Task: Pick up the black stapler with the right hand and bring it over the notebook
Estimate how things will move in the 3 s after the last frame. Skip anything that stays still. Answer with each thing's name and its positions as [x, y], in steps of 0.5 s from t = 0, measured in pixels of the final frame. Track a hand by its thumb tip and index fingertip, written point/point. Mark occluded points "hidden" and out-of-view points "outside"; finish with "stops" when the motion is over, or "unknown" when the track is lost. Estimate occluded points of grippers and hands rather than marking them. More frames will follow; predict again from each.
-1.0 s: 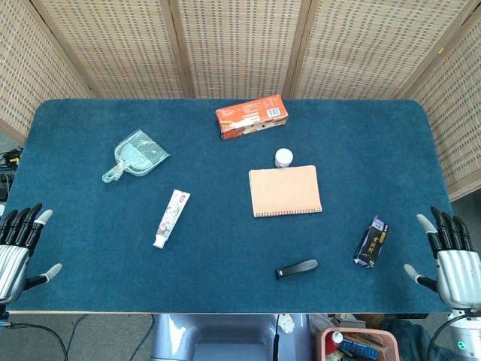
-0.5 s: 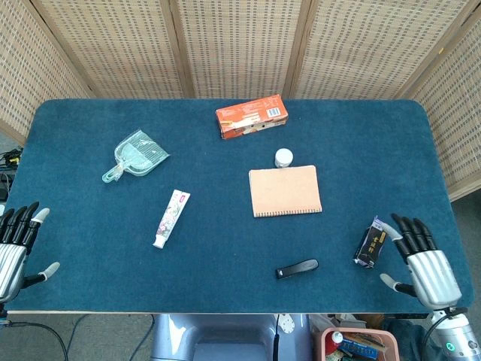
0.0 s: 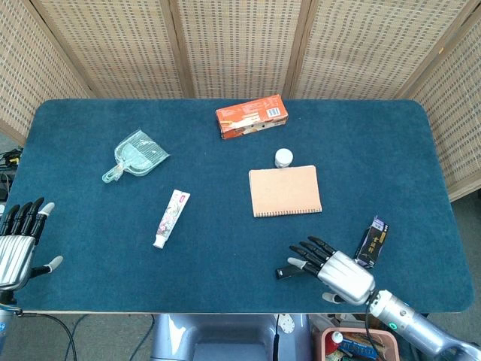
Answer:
black stapler: [297, 269] [297, 269] [294, 265] [291, 239] [288, 198] [289, 192] [289, 192]
right robot hand: [323, 296]/[288, 259] [303, 286]/[266, 256] [294, 275]/[276, 257] [289, 247]/[278, 234] [286, 207]/[274, 193] [289, 202]/[274, 183] [299, 206]/[271, 163]

